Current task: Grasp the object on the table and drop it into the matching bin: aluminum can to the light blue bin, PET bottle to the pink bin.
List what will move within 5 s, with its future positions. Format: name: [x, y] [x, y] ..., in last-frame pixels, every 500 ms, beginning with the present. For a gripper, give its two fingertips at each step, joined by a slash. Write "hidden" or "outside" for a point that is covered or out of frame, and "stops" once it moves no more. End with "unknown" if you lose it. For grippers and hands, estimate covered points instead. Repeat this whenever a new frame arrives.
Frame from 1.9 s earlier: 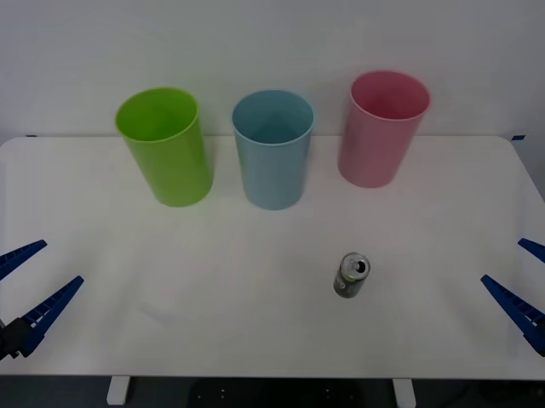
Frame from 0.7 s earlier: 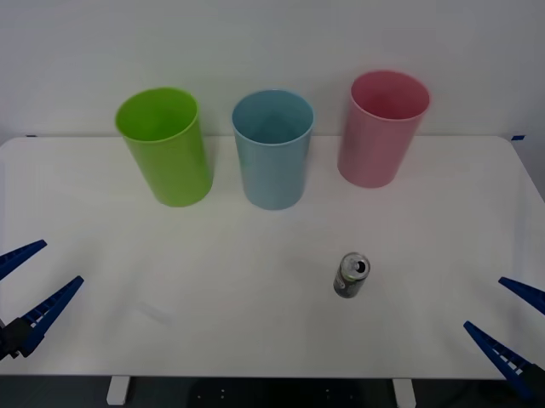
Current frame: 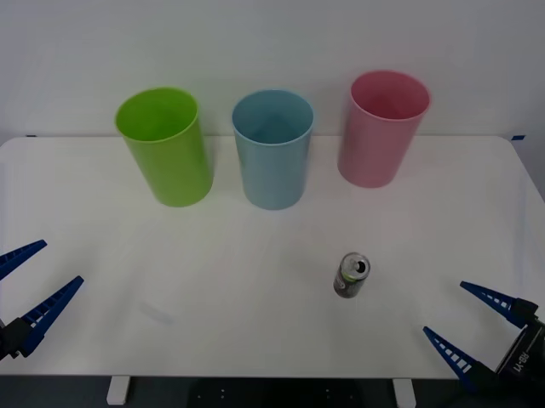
black aluminum can: [352, 275] [352, 275] [352, 275] [352, 275] [352, 275] [352, 275] [352, 275] [350, 273] [351, 267] [359, 249] [369, 219]
robot's right gripper: [432, 327]/[465, 286] [397, 322]/[430, 283] [373, 312]/[407, 276] [352, 298]/[388, 265] [335, 290]/[372, 260] [324, 285]/[362, 256] [322, 280]/[353, 257] [336, 268]/[339, 266] [339, 261]/[341, 260] [343, 243]/[345, 241] [351, 212]/[353, 210]

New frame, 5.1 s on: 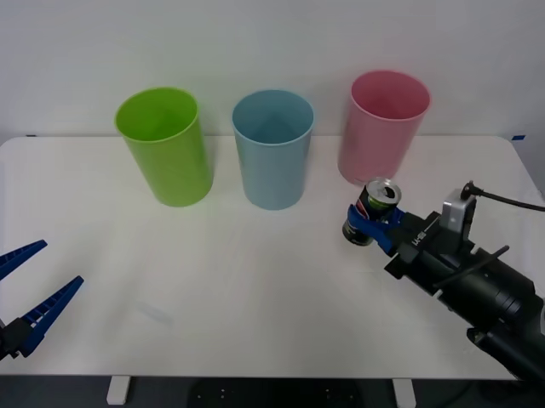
black aluminum can: [371, 212] [364, 171] [356, 130] [344, 94] [312, 79] [283, 74] [272, 71] [271, 79] hidden hidden hidden
robot's right gripper: [353, 201]/[356, 199] [361, 158]/[363, 156] [350, 115]/[352, 113] [325, 82]/[327, 80] [295, 68]/[297, 67] [265, 67]/[268, 66] [256, 63]/[259, 62] [247, 66]/[271, 56] [244, 70]/[284, 54] [270, 85]/[308, 65] [311, 118]/[347, 93]

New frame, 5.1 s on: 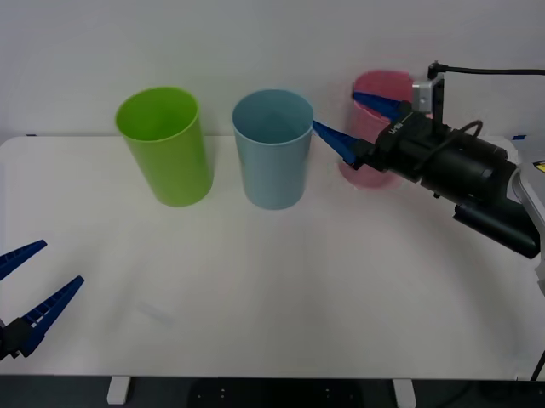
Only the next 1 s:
robot's right gripper: [317, 123]/[352, 97] [360, 176]/[395, 139] [404, 226]/[436, 186]

